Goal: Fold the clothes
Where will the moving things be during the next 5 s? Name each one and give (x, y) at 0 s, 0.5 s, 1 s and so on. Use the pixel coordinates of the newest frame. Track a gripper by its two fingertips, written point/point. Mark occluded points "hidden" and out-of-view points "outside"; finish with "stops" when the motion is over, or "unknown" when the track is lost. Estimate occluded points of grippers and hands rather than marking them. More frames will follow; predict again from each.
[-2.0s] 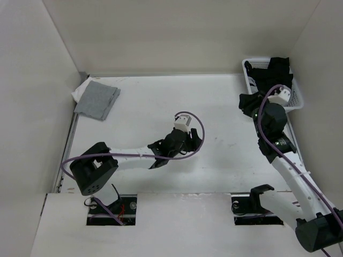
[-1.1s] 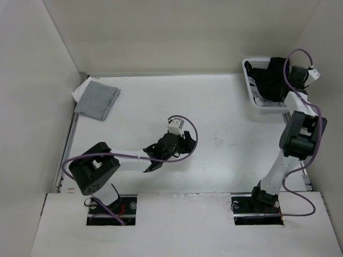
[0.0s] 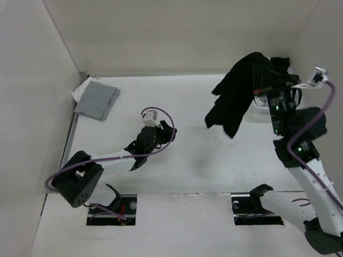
black tank top: (238, 94) (200, 146) stops
robot's left gripper: (167, 130)/(175, 129) (140, 130)/(147, 126) (165, 149)/(172, 149) (175, 155)/(183, 156) (184, 154)/(191, 155) (189, 153)/(193, 154) stops
robot's right gripper: (256, 60)/(256, 60) (208, 106)/(209, 106) (203, 132)/(203, 132) (210, 159)/(215, 160) (213, 163)/(215, 164) (209, 162)/(212, 163) (213, 162)/(216, 163) (209, 163)/(211, 163) (210, 164)/(212, 165) (210, 164)/(213, 165) (211, 166)/(212, 166)

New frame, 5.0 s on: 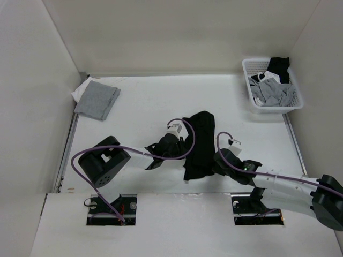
black tank top: (199, 145) (192, 140) (184, 132) (183, 140) (183, 141) (183, 141) (183, 141) (182, 140) (175, 113) (176, 131) (173, 126)
robot's left gripper: (188, 152)/(190, 152) (175, 140)/(177, 139) (151, 127)/(153, 125) (145, 144)/(148, 142) (146, 162)/(155, 162) (148, 157)/(154, 156) (150, 160)/(156, 160) (152, 156)/(154, 156) (96, 76)/(97, 75) (105, 64)/(107, 64) (119, 51)/(120, 50)
robot's right gripper: (212, 165)/(212, 165) (212, 151)/(212, 151) (229, 140)/(229, 140) (225, 152)/(225, 152) (221, 148)/(221, 148) (220, 149)/(220, 149) (220, 149)/(220, 149) (220, 148)/(220, 148) (278, 77)/(278, 77) (261, 58)/(261, 58) (219, 43)/(219, 43)

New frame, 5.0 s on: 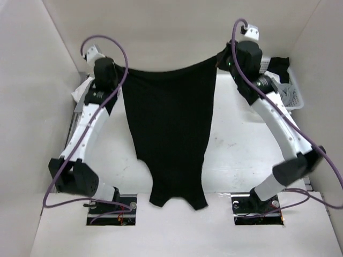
black tank top: (173, 127) (178, 94) (179, 112) (177, 128) (178, 120) (180, 112) (180, 112) (180, 112) (180, 112) (180, 113) (176, 135)
robot's left gripper: (121, 67)/(122, 66) (96, 30)/(98, 29) (131, 136)/(132, 135) (126, 145)/(127, 145) (143, 88)/(144, 87) (134, 105)/(138, 101) (133, 137)/(138, 132) (137, 130)/(138, 129) (135, 130)/(136, 129) (133, 123)/(134, 122) (102, 106)/(103, 105)
robot's right gripper: (218, 53)/(218, 53) (250, 15)/(250, 15) (217, 147)/(217, 147) (214, 162)/(214, 162) (225, 94)/(225, 94) (217, 103)/(218, 104) (215, 131)/(216, 131) (216, 138)/(220, 140) (215, 136)/(217, 138) (218, 131)/(218, 131) (251, 118)/(251, 118)

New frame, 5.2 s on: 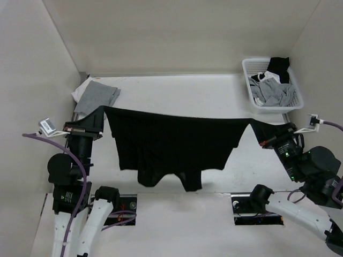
black tank top: (174, 144) (175, 145) (177, 128) (178, 130) (179, 134) (176, 134) (169, 135) (170, 135) (178, 137) (185, 138) (175, 136)
robot's left gripper: (102, 106)/(103, 105) (129, 117)/(129, 116) (130, 102)/(131, 101) (131, 127)/(132, 126) (126, 140)/(129, 138) (165, 135)/(168, 134) (146, 140)/(148, 138) (149, 139)/(151, 137) (161, 138)/(164, 137) (157, 132)/(160, 130) (139, 133)/(142, 131)
robot's right gripper: (251, 118)/(251, 118) (221, 113)/(221, 113) (221, 99)/(221, 99) (225, 131)/(225, 131) (224, 141)/(225, 143) (221, 138)/(224, 141) (215, 137)/(218, 141) (204, 141)/(204, 141) (222, 135)/(222, 135) (200, 126)/(200, 126) (159, 124)/(162, 124)

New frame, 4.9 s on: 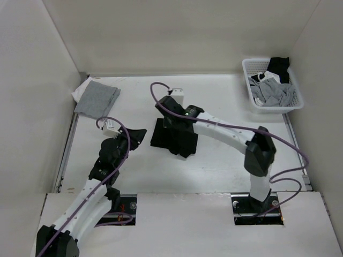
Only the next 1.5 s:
robot's left gripper: (143, 131)/(145, 129) (144, 137)/(147, 134) (149, 136)/(153, 133) (124, 143)/(131, 137)
robot's right gripper: (169, 121)/(169, 121) (169, 131)/(170, 131) (201, 148)/(201, 148) (216, 124)/(221, 127)

